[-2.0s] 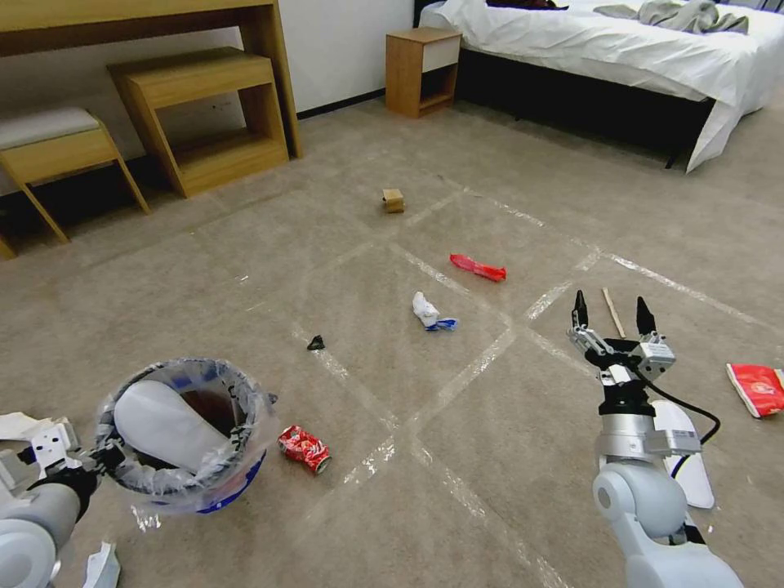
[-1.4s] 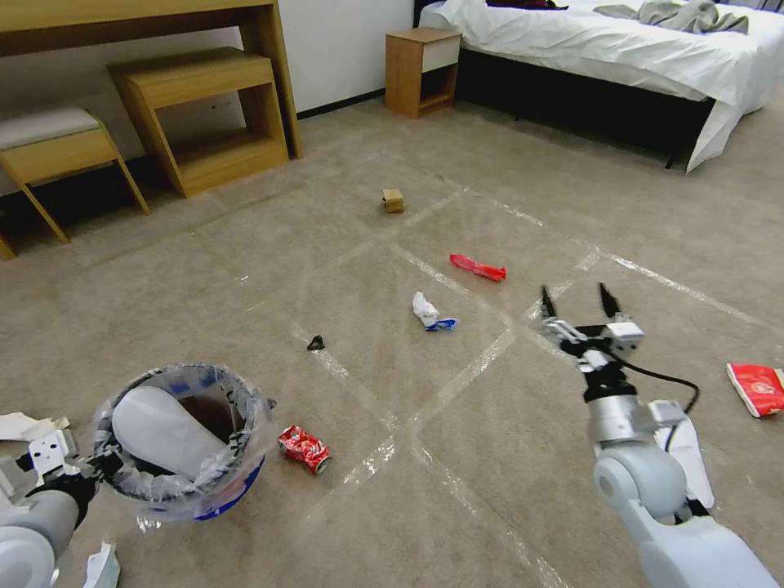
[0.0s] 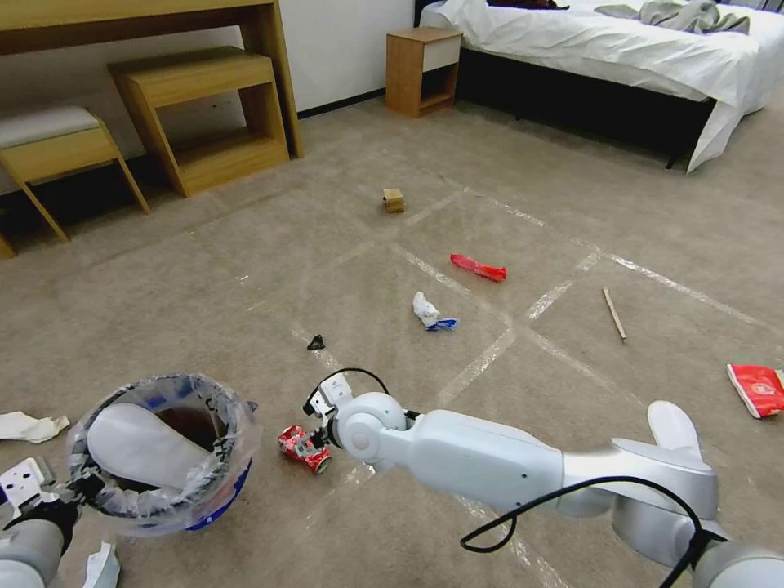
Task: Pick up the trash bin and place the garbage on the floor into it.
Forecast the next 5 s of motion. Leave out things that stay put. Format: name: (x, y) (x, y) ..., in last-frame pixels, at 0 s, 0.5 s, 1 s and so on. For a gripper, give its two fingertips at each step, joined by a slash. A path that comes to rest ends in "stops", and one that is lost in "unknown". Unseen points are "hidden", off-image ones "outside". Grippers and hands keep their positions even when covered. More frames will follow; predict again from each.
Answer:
trash bin with plastic liner: (164, 453) (160, 459) (156, 464) (157, 467) (158, 468) (161, 466) (163, 461) (172, 446) (192, 431) (202, 428) (200, 426)
crushed red soda can: (304, 448) (304, 448) (304, 448) (304, 448) (305, 448) (309, 445) (308, 411) (301, 341) (284, 272) (242, 268) (198, 330)
robot's left gripper: (97, 466)/(97, 465) (86, 472)/(87, 472) (87, 480)/(88, 479) (88, 483)/(89, 483) (90, 483)/(91, 482) (94, 482)/(95, 482) (95, 480)/(95, 480) (105, 455)/(105, 454) (129, 436)/(130, 435) (137, 430)/(138, 430) (137, 429)/(137, 428)
robot's right gripper: (339, 416)/(298, 442) (341, 446)/(304, 477) (334, 448)/(299, 478) (324, 443)/(291, 472) (320, 446)/(300, 464) (320, 449)/(315, 454) (327, 429)/(323, 432) (313, 347)/(310, 349) (301, 278)/(297, 279) (253, 288)/(249, 291) (216, 362)/(211, 366)

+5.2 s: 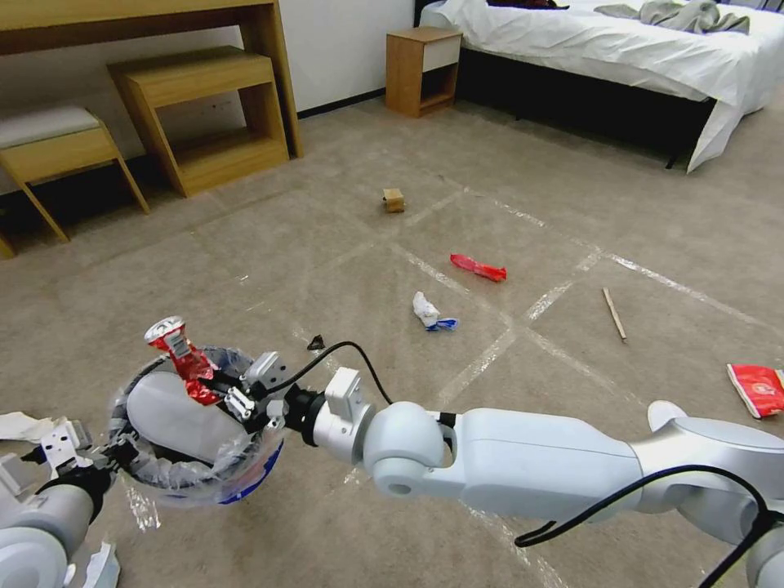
trash bin with plastic liner: (198, 426) (196, 428) (195, 428) (195, 428) (196, 428) (197, 430) (194, 429) (187, 424) (183, 425) (179, 430) (177, 431)
crushed red soda can: (186, 360) (172, 385) hidden hidden hidden (225, 440) (221, 439) (214, 433) (209, 435) (203, 440) (201, 441)
robot's left gripper: (135, 431)/(136, 430) (134, 432)/(134, 431) (133, 434)/(133, 434) (132, 434)/(133, 433) (133, 435)/(133, 434) (132, 435)/(132, 435) (127, 436)/(128, 436) (118, 427)/(119, 427) (114, 430)/(115, 430) (109, 434)/(110, 434) (106, 435)/(107, 435)
robot's right gripper: (209, 377)/(205, 381) (198, 398)/(193, 402) (193, 400)/(189, 405) (203, 393)/(186, 411) (219, 381)/(174, 430) (220, 311)/(161, 354) (315, 111)/(252, 122) (613, 87)/(554, 87) (704, 188)/(630, 185) (674, 261)/(606, 255) (665, 273)/(598, 266)

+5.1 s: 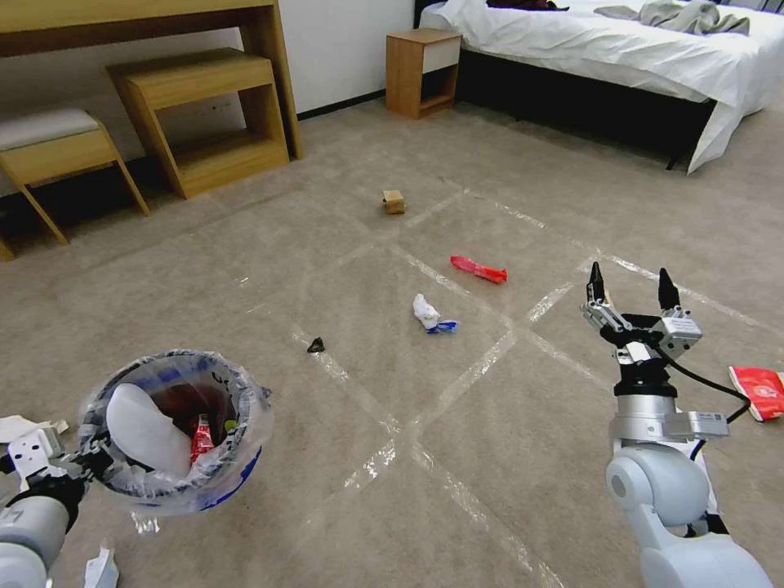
crumpled white and blue plastic bag: (431, 316) (432, 327) (435, 338) (436, 349) (438, 362) (440, 375) (442, 384) (443, 390) (444, 402) (445, 414) (446, 419)
robot's right gripper: (664, 273)/(597, 266) (658, 277)/(592, 270) (654, 278)/(588, 272) (647, 280)/(582, 275) (640, 280)/(575, 275) (636, 282)/(573, 277) (635, 285)/(572, 280) (632, 284)/(569, 280) (624, 284)/(562, 281) stops

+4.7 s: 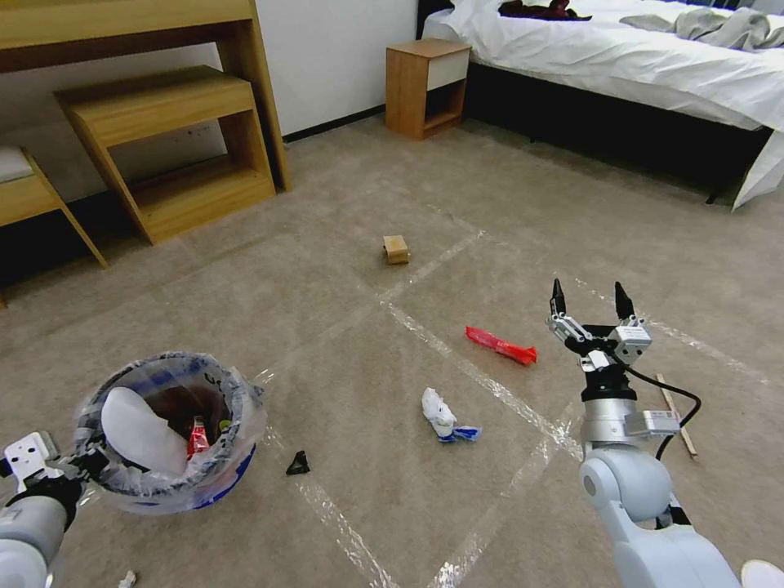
trash bin with plastic liner: (170, 432) (171, 434) (171, 435) (170, 438) (167, 444) (166, 448) (166, 449) (168, 450) (167, 448) (167, 437) (185, 419)
crushed red soda can: (197, 442) (198, 443) (199, 444) (198, 447) (195, 452) (194, 455) (194, 455) (196, 456) (195, 454) (196, 444) (213, 426)
crumpled white and blue plastic bag: (446, 419) (446, 419) (446, 419) (446, 419) (446, 419) (446, 419) (445, 418) (444, 418) (440, 407) (430, 360) (396, 297)
robot's left gripper: (102, 439)/(102, 439) (99, 438)/(99, 438) (103, 440)/(103, 440) (104, 446)/(104, 446) (100, 454)/(101, 454) (96, 462)/(97, 462) (98, 461)/(98, 460) (98, 464)/(98, 463) (102, 462)/(102, 461) (99, 450)/(100, 450) (124, 422)/(124, 421)
robot's right gripper: (619, 286)/(558, 282) (614, 282)/(554, 279) (583, 326)/(531, 318) (521, 398)/(474, 395) (480, 421)/(439, 430) (449, 411)/(412, 422) (460, 407)/(425, 418) (447, 411)/(432, 416) (443, 415)/(442, 415) (431, 357)/(431, 357) (403, 298)/(402, 298)

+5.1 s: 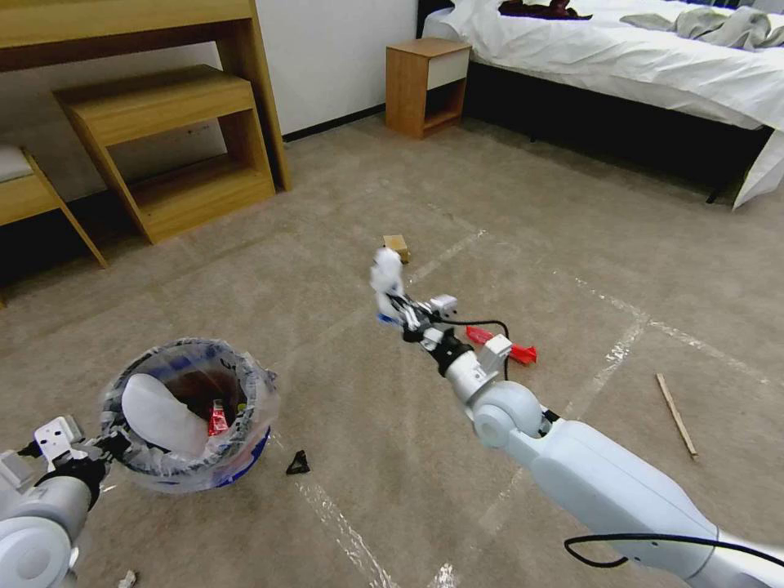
crumpled white and blue plastic bag: (388, 285) (281, 281) (181, 353) (156, 393) (170, 385) (177, 383) (173, 391) (169, 399) (183, 426) (185, 431) (176, 435)
robot's left gripper: (126, 422)/(127, 421) (132, 423)/(132, 423) (122, 428)/(123, 428) (122, 424)/(123, 424) (124, 422)/(124, 422) (124, 423)/(125, 422) (123, 423)/(124, 423) (124, 424)/(124, 424) (123, 426)/(124, 426) (125, 427)/(125, 427) (108, 430)/(109, 430)
robot's right gripper: (389, 288)/(389, 288) (283, 287)/(283, 287) (195, 352)/(195, 353) (172, 398)/(172, 399) (181, 394)/(181, 394) (200, 383)/(199, 383) (199, 381)/(184, 399) (212, 368)/(174, 415) (216, 366)/(173, 420) (199, 339)/(148, 392) (201, 242)/(136, 282)

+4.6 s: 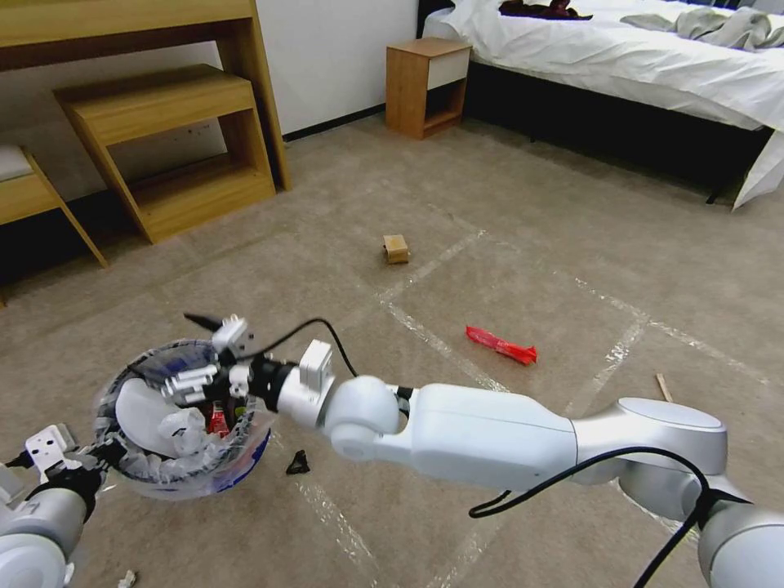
trash bin with plastic liner: (185, 419) (175, 423) (164, 428) (163, 425) (164, 423) (166, 422) stops
crushed red soda can: (218, 424) (206, 428) (195, 432) (195, 430) (196, 428) (198, 426) stops
crumpled white and blue plastic bag: (185, 431) (173, 435) (162, 440) (162, 436) (163, 435) (165, 432) stops
robot's left gripper: (123, 427)/(124, 427) (105, 431)/(106, 431) (97, 436)/(97, 436) (97, 434)/(97, 434) (97, 433)/(98, 433) stops
robot's right gripper: (191, 322)/(137, 373) (216, 221)/(152, 255) (303, 228)/(251, 246) (330, 305)/(283, 319) (340, 370)/(293, 384) (363, 404)/(317, 419) (353, 421)/(306, 438) (344, 423)/(300, 438) (344, 427)/(302, 443) (338, 437)/(296, 453) (330, 433)/(289, 449)

